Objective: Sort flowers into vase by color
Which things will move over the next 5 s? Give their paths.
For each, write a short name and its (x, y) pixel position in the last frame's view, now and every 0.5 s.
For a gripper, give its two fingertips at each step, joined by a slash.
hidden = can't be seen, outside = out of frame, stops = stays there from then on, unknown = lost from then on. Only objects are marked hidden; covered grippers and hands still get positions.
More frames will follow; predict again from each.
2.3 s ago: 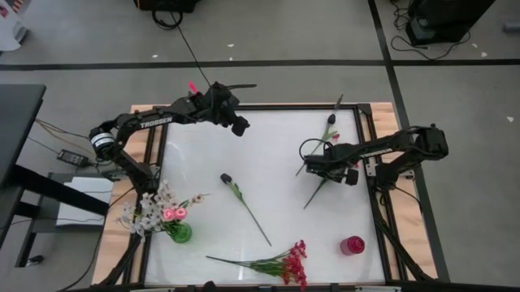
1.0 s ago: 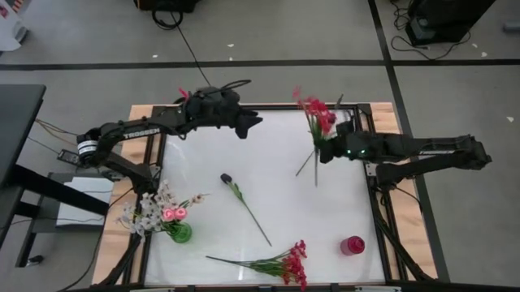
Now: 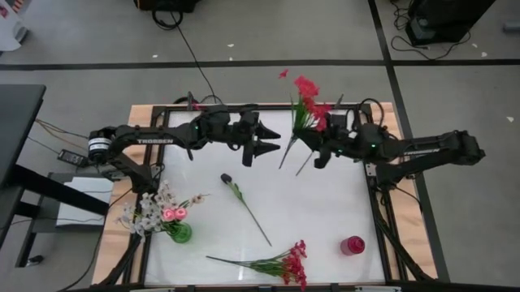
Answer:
red flower bunch: (305, 114) (327, 122) (326, 127) (324, 112) (310, 90) (312, 97) (327, 94) (342, 93) (344, 114) (353, 130) (374, 137)
robot's left gripper: (280, 136)/(279, 146) (285, 134)/(284, 144) (315, 145)/(314, 156) (315, 149)/(315, 150) (308, 135)/(308, 135) (306, 141)/(306, 141) (297, 125)/(296, 131) (263, 114)/(262, 128) (255, 109)/(254, 123) stops
robot's right gripper: (295, 129)/(295, 128) (316, 140)/(316, 139) (314, 145)/(314, 144) (318, 130)/(318, 126) (308, 134)/(309, 120) (302, 126)/(302, 122) (310, 116)/(310, 115) (326, 120)/(326, 119) (328, 132)/(328, 132) (341, 155)/(341, 154) (361, 159)/(360, 158)

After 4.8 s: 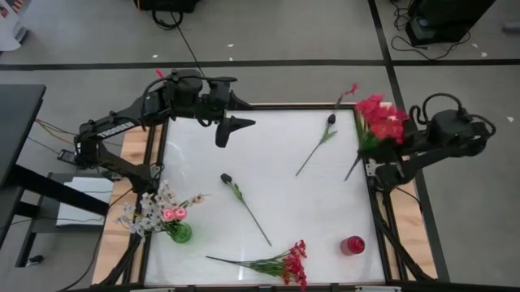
red flower bunch: (375, 128) (372, 149) (376, 154) (374, 169) (372, 193) (372, 210) (370, 226) (369, 232) (374, 235) (370, 228) (372, 228)
red glass vase: (352, 246) (352, 246) (352, 246) (352, 246) (352, 246) (352, 241) (349, 233) (348, 234) (349, 231) (353, 228) (354, 225)
robot's right gripper: (358, 154)/(358, 154) (361, 168)/(361, 167) (367, 177)/(367, 176) (371, 195)/(370, 195) (368, 216)/(367, 216) (364, 226)/(363, 226) (361, 234)/(359, 233) (367, 237)/(356, 231) (369, 237)/(358, 230) (372, 231)/(363, 223) (373, 223)/(364, 213)

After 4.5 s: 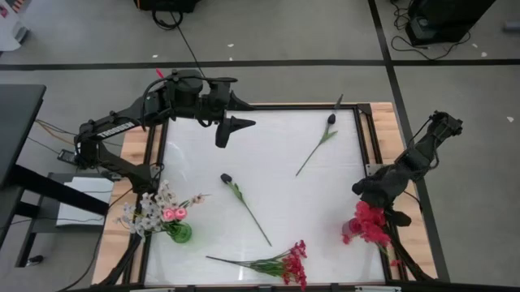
robot's left gripper: (254, 109)/(255, 123) (254, 109)/(255, 123) (254, 109)/(255, 123) (254, 109)/(255, 123) (254, 109)/(255, 123) (254, 109)/(255, 123) (254, 109)/(255, 123) (254, 109)/(255, 123) (254, 109)/(255, 123) (256, 97)/(258, 110) (255, 99)/(257, 111)
robot's right gripper: (372, 231)/(363, 223) (373, 223)/(364, 213) (373, 223)/(363, 213) (378, 232)/(364, 218) (381, 222)/(368, 208) (370, 191)/(366, 176) (351, 153)/(357, 139) (336, 126)/(347, 114) (295, 137)/(301, 125) (297, 131)/(306, 129) (294, 151)/(303, 152)

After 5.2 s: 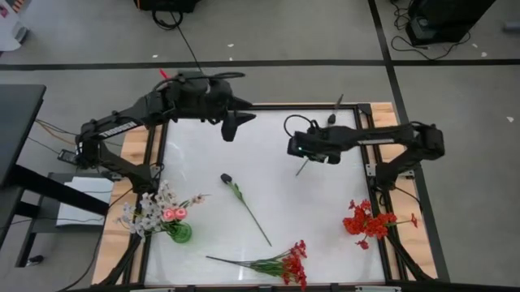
black tulip: (319, 143) (319, 143) (317, 142) (314, 141) (307, 135) (297, 115) (295, 95) (297, 104) (299, 112) (299, 122) (299, 127)
robot's left gripper: (251, 105)/(254, 116) (236, 117)/(243, 126) (233, 115)/(240, 124) (235, 113)/(242, 122) (235, 113)/(242, 122) (249, 123)/(254, 131) (280, 115)/(283, 126) (296, 115)/(296, 127) (295, 130)/(295, 131) (291, 142)/(291, 142) (289, 146)/(289, 146)
robot's right gripper: (300, 153)/(309, 155) (312, 143)/(321, 146) (313, 142)/(321, 144) (314, 142)/(315, 142) (308, 141)/(308, 141) (293, 114)/(293, 114) (299, 97)/(299, 97) (298, 108)/(298, 108) (298, 115)/(298, 115) (296, 130)/(296, 122) (291, 132)/(291, 129)

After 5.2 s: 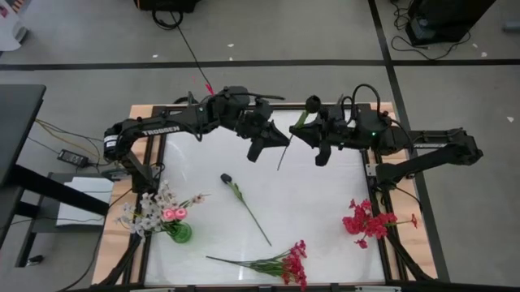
red flower bunch: (370, 223) (370, 223) (370, 223) (370, 223) (370, 223) (370, 223) (370, 223) (370, 223) (373, 222) (376, 220) (379, 217)
black tulip: (298, 127) (309, 138) (328, 139) (348, 139) (367, 143) (387, 155) (383, 167) (378, 174) (379, 180) (383, 186) (388, 192)
red glass vase: (356, 225) (356, 225) (356, 225) (356, 225) (356, 225) (356, 225) (356, 225) (357, 226) (360, 228) (364, 231) (367, 234)
robot's left gripper: (288, 141)/(288, 143) (259, 118)/(258, 127) (242, 114)/(242, 123) (233, 114)/(233, 122) stops
robot's right gripper: (291, 128)/(291, 127) (298, 138)/(298, 137) (321, 140)/(321, 139) (338, 148)/(338, 147) (360, 140)/(360, 140) (379, 165)/(378, 164) (375, 178)/(374, 178) (376, 185)/(375, 184) (373, 186)/(372, 185) (391, 192)/(389, 191) (390, 202)/(389, 201)

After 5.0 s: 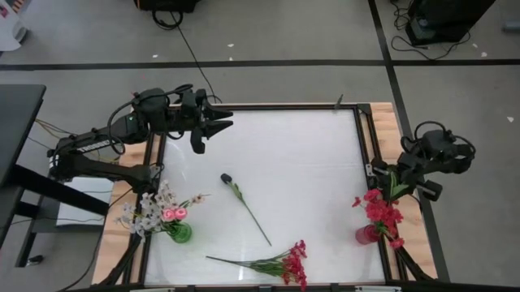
red flower bunch: (379, 217) (381, 218) (380, 218) (373, 214) (365, 211) stops
black tulip: (388, 192) (389, 193) (390, 198) (384, 194) (377, 191) (374, 190) (375, 193) (379, 196) stops
red glass vase: (367, 234) (367, 234) (367, 234) (361, 228) (355, 222) stops
robot's right gripper: (390, 202)/(389, 201) (390, 204)/(389, 203) (391, 211)/(390, 211) (381, 207)/(380, 206) (380, 204)/(372, 199) (378, 199)/(367, 193) (380, 184)/(368, 178) (374, 147)/(365, 137) (336, 144)/(331, 135) (316, 128)/(316, 120) (294, 125)/(296, 118)

